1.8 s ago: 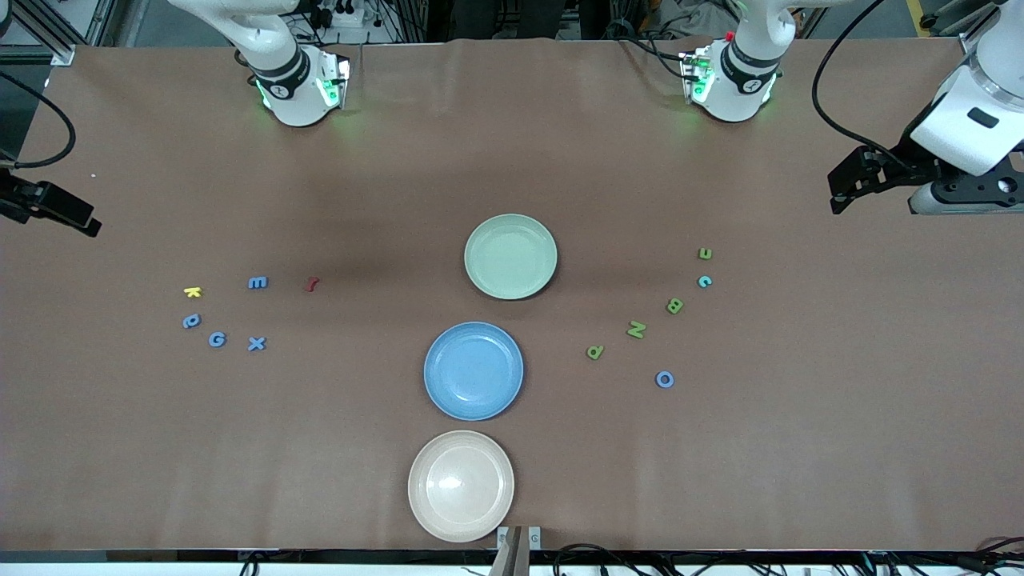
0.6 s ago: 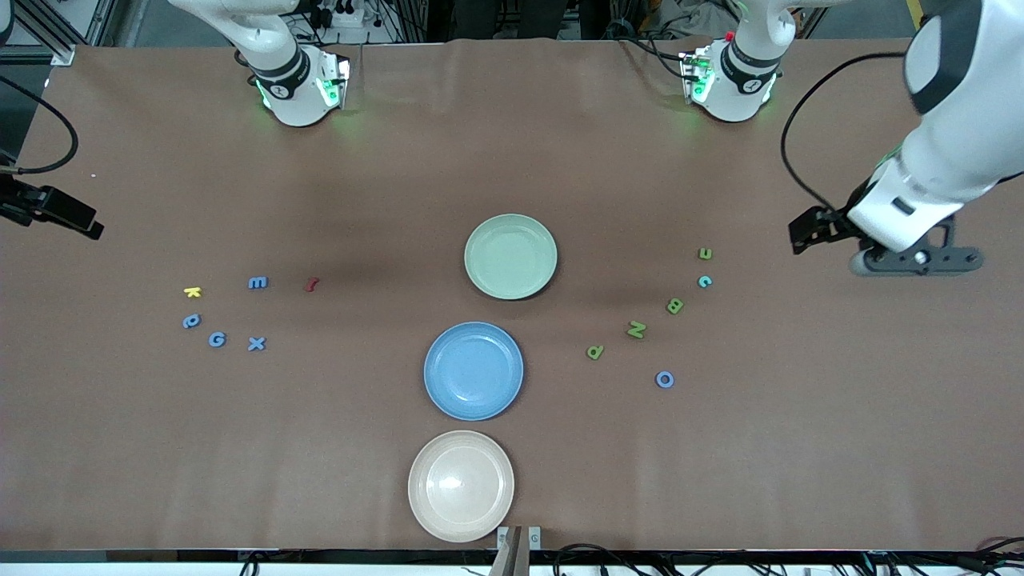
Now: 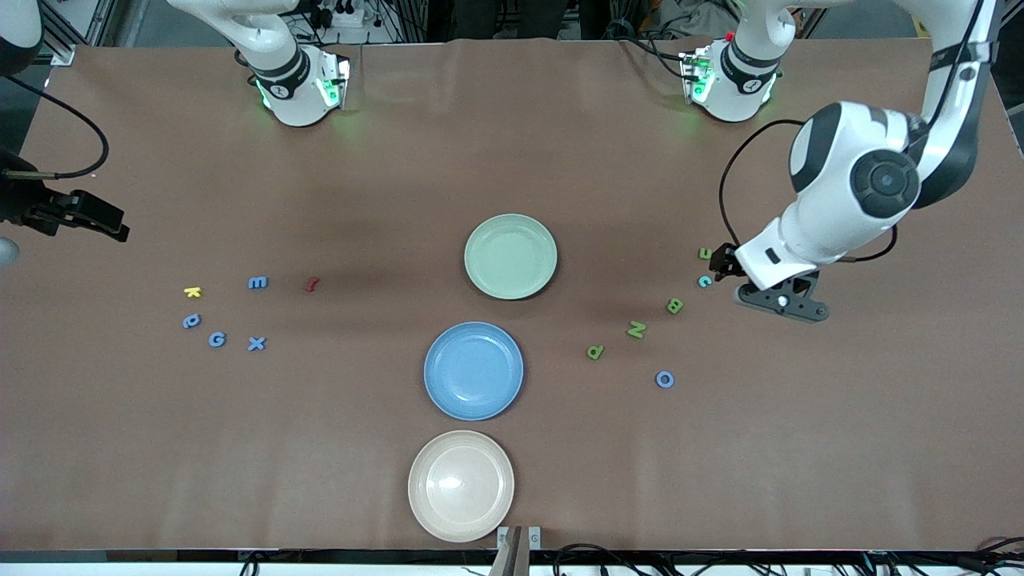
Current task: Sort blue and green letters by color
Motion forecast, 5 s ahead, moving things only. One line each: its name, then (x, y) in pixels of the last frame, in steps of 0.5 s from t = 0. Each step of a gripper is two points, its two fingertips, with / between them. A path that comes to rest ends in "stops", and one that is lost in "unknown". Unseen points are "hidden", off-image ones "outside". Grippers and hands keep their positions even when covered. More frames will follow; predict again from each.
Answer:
robot's left gripper: (719, 277)/(765, 289) (693, 291)/(729, 307) (679, 292)/(707, 307) (667, 297)/(692, 311) (665, 298)/(688, 311) (664, 299)/(684, 311) (668, 303)/(678, 309) (668, 303)/(679, 309) (648, 301)/(659, 306) (561, 256)/(573, 259) (516, 235)/(531, 237)
robot's right gripper: (60, 230)/(124, 235) (69, 235)/(130, 241) (109, 251)/(163, 253) (150, 272)/(193, 282) (190, 254)/(218, 284) (220, 259)/(231, 296) (236, 264)/(240, 302) (246, 265)/(248, 301) (252, 265)/(254, 300) (257, 275)/(259, 297) (258, 283)/(259, 293)

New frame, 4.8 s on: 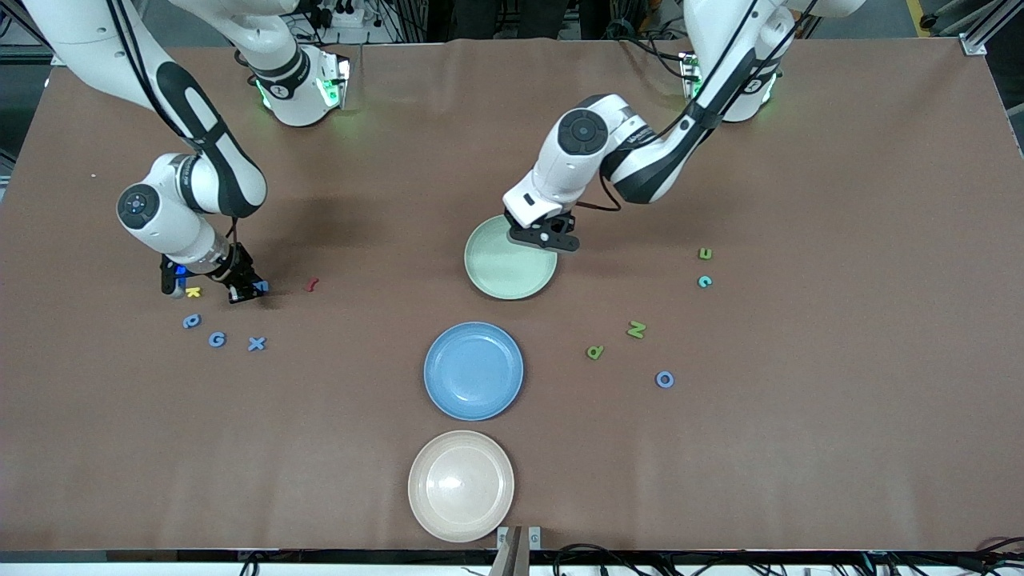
green letter N: (637, 330) (637, 330) (637, 330) hidden hidden hidden hidden hidden hidden (510, 267) (510, 267)
blue letter E: (261, 286) (264, 285) (266, 285) hidden hidden (443, 348) (455, 362) stops
robot's left gripper: (523, 235)/(535, 237) (525, 261)/(561, 265) (590, 314)/(633, 319) (617, 330)/(655, 341) (615, 328)/(646, 338) (627, 332)/(642, 337) (627, 331)/(642, 335) (571, 303)/(587, 306) (506, 263)/(522, 264) (500, 277)/(539, 278) (552, 326)/(590, 333)
robot's right gripper: (258, 282)/(259, 294) (265, 284)/(267, 294) (262, 286)/(266, 296) (325, 305)/(335, 312) (398, 339)/(408, 344) (431, 356)/(442, 361) (447, 358)/(470, 366) (396, 365)/(436, 378) (284, 362)/(328, 368) (218, 353)/(262, 356) (235, 342)/(275, 344)

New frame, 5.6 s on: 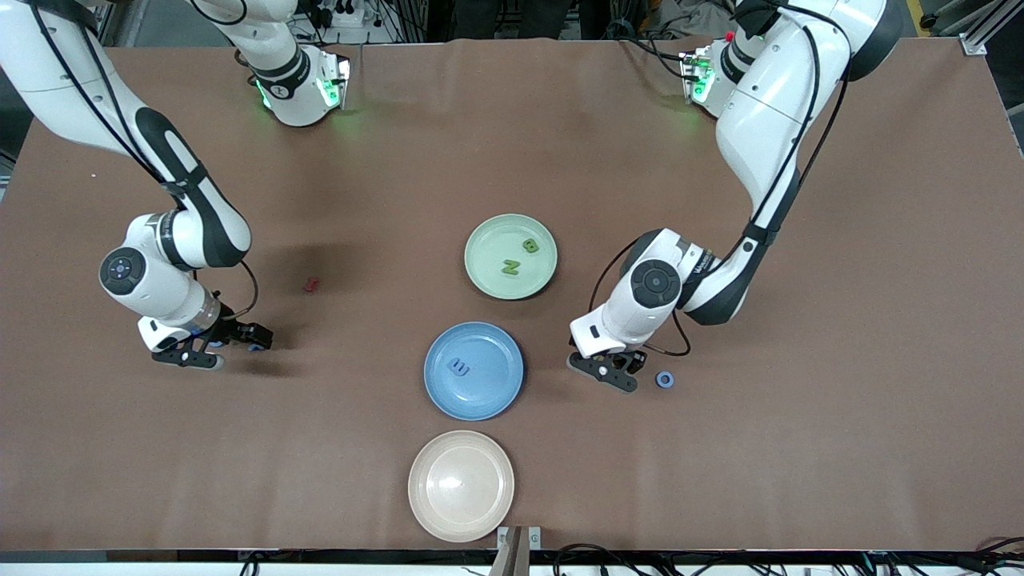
blue letter X: (256, 344) (256, 344) hidden hidden hidden hidden hidden hidden (482, 381) stops
robot's left gripper: (580, 353)/(612, 368) (578, 352)/(609, 368) (579, 345)/(607, 359) (588, 349)/(600, 355) (552, 314)/(565, 317) (497, 257)/(511, 256) (518, 277)/(561, 271) (607, 272)/(655, 266) (660, 268)/(707, 266) (676, 260)/(715, 260) (692, 258)/(727, 260)
robot's right gripper: (229, 340)/(268, 345) (242, 343)/(271, 346) (249, 346)/(263, 348) (250, 356)/(264, 359) (317, 376)/(332, 380) (377, 393)/(391, 397) (435, 388)/(449, 393) (457, 371)/(474, 378) (430, 374)/(467, 391) (362, 388)/(399, 409) (245, 368)/(283, 389)

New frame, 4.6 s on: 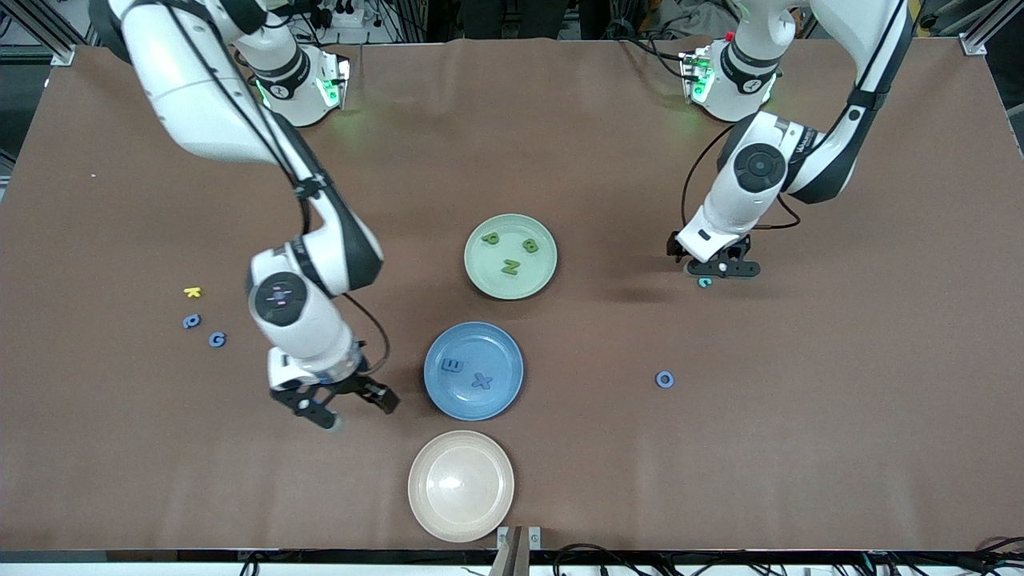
robot's left gripper: (679, 260)/(717, 261) (691, 257)/(726, 260) (687, 257)/(717, 259) (685, 257)/(712, 260) (704, 260)/(729, 265) (699, 259)/(724, 264) (700, 262)/(725, 267) (694, 261)/(718, 265) (694, 258)/(708, 260) (694, 263)/(705, 265) (633, 260)/(645, 261)
robot's right gripper: (348, 389)/(386, 409) (235, 361)/(272, 382) (210, 331)/(245, 350) (199, 329)/(237, 338) (198, 332)/(236, 341) (201, 336)/(236, 345) (213, 341)/(228, 345) (213, 340)/(226, 345) (243, 357)/(257, 363) (320, 376)/(336, 380) (411, 385)/(426, 388)

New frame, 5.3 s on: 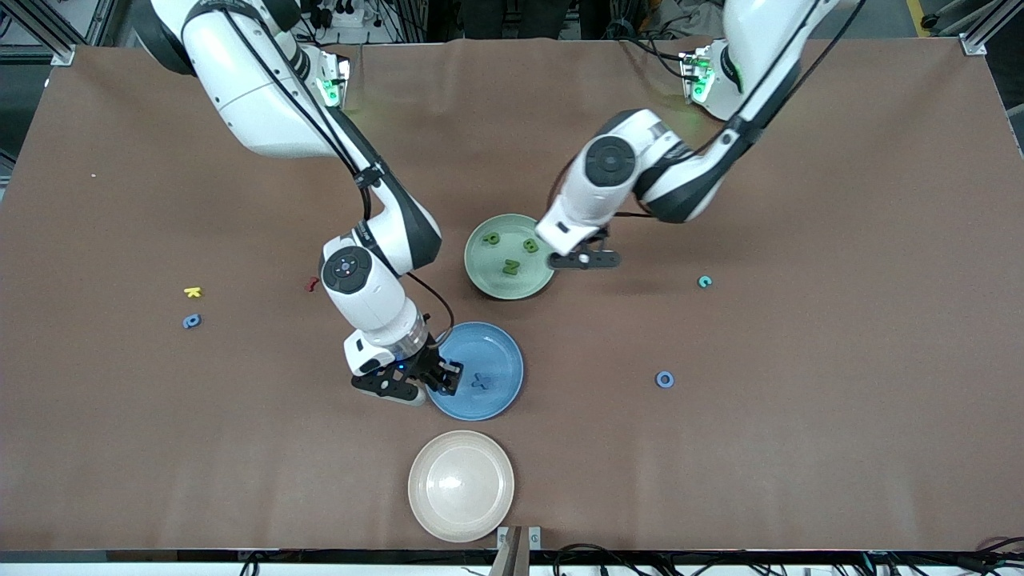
robot's left gripper: (560, 245)/(571, 245) (509, 251)/(525, 250) (514, 287)/(559, 280) (611, 298)/(666, 291) (742, 268)/(804, 262) (828, 237)/(896, 234) (869, 216)/(939, 214) (859, 213)/(928, 212) (851, 213)/(918, 213) (842, 217)/(907, 218) (832, 217)/(898, 220)
robot's right gripper: (438, 388)/(453, 391) (440, 382)/(476, 391) (375, 397)/(414, 410) (249, 369)/(289, 381) (172, 341)/(212, 353) (172, 327)/(209, 338) (177, 318)/(213, 329) (176, 317)/(209, 327) (181, 320)/(196, 324) stops

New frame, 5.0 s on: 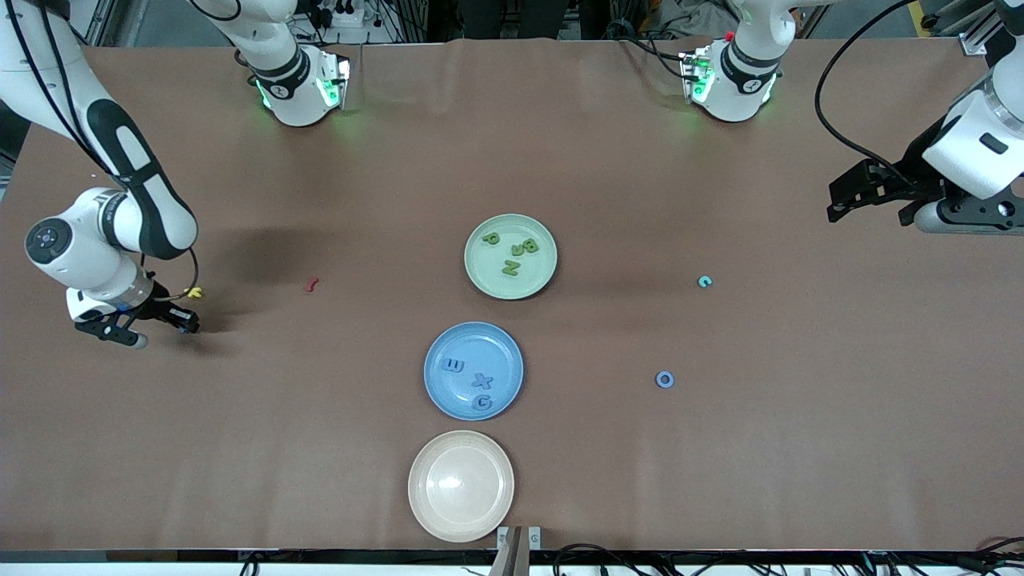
blue lowercase letter g: hidden hidden (331, 365) (421, 368) (459, 379) (461, 385) (463, 391) stops
robot's left gripper: (832, 218)/(898, 220) (823, 220)/(888, 223) (820, 223)/(884, 226) (819, 224)/(883, 227) (818, 224)/(882, 227) (817, 224)/(882, 227) (817, 224)/(881, 227) (816, 225)/(880, 228) (815, 226)/(879, 230) (818, 227)/(882, 230) (826, 227)/(891, 230)
robot's right gripper: (181, 325)/(195, 328) (233, 355)/(246, 359) (331, 364)/(346, 365) (419, 368)/(435, 368) (446, 380)/(472, 379) (374, 386)/(417, 389) (246, 365)/(292, 368) (145, 319)/(200, 324) (68, 254)/(130, 264) (15, 223)/(83, 237) outside/(54, 231)

